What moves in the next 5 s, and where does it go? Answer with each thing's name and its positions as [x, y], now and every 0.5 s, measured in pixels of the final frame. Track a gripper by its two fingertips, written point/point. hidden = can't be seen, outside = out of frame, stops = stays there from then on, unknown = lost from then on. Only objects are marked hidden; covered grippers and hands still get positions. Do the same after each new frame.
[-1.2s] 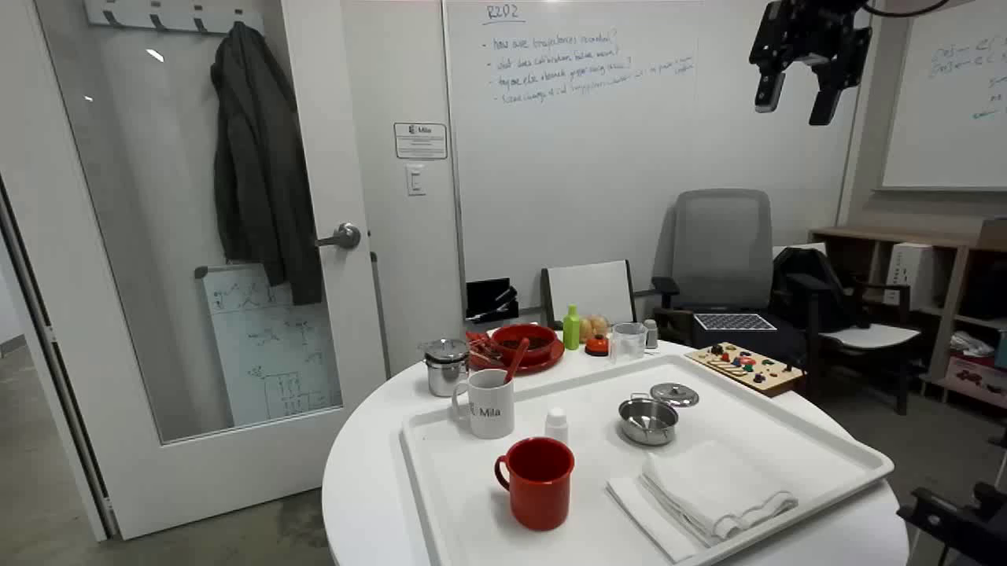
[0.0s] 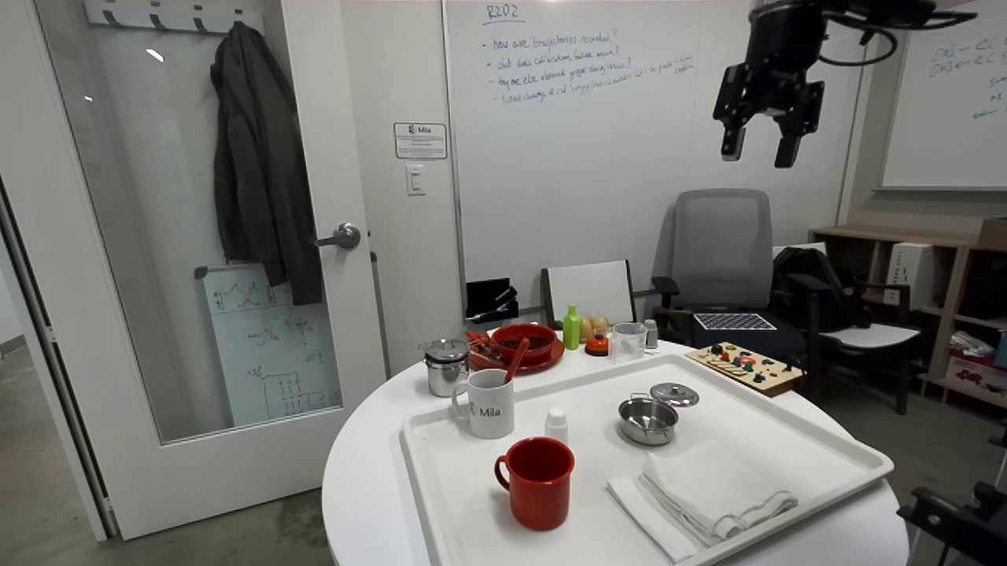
small metal lid: [673, 395] [673, 395] [673, 395] [673, 395] [673, 395] [673, 395] [673, 395] [673, 395] [675, 395] [671, 375] [671, 364]
gripper: [781, 168]/[732, 163] [734, 218]/[689, 218] [730, 272]/[687, 275] [720, 297]/[679, 302] [725, 304]/[682, 310] [713, 339]/[670, 345] [711, 362]/[670, 371] [704, 381]/[667, 390] [687, 385]/[673, 388] [676, 376]/[668, 377] [680, 337]/[672, 338]

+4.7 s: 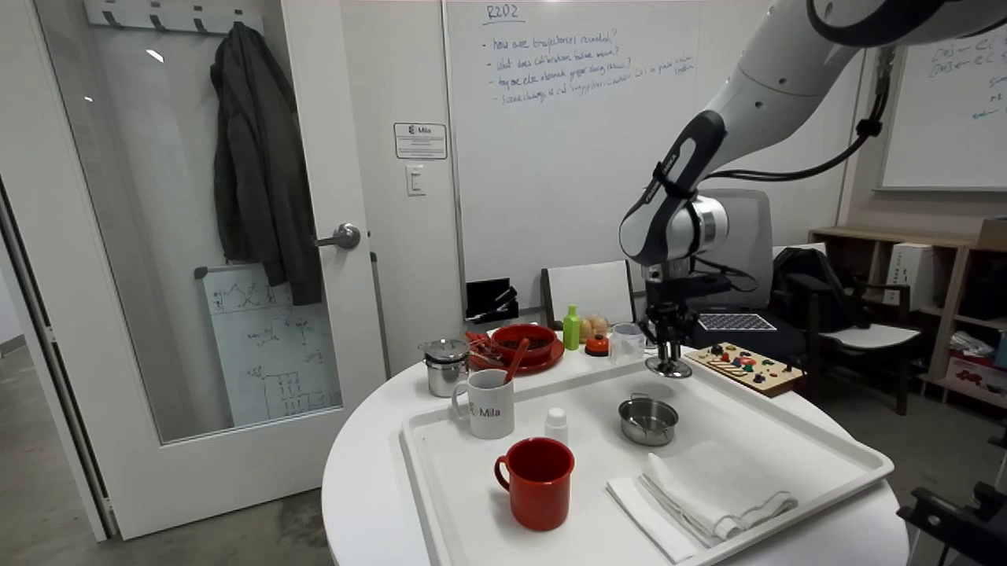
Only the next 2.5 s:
small metal lid: [669, 366] [673, 363] [673, 369] [668, 386] [653, 398] [649, 410]
gripper: [675, 360]/[667, 361] [683, 339]/[674, 341] [674, 362]/[667, 366] [672, 377]/[664, 380] [658, 387]/[650, 391] [654, 399]/[646, 403]

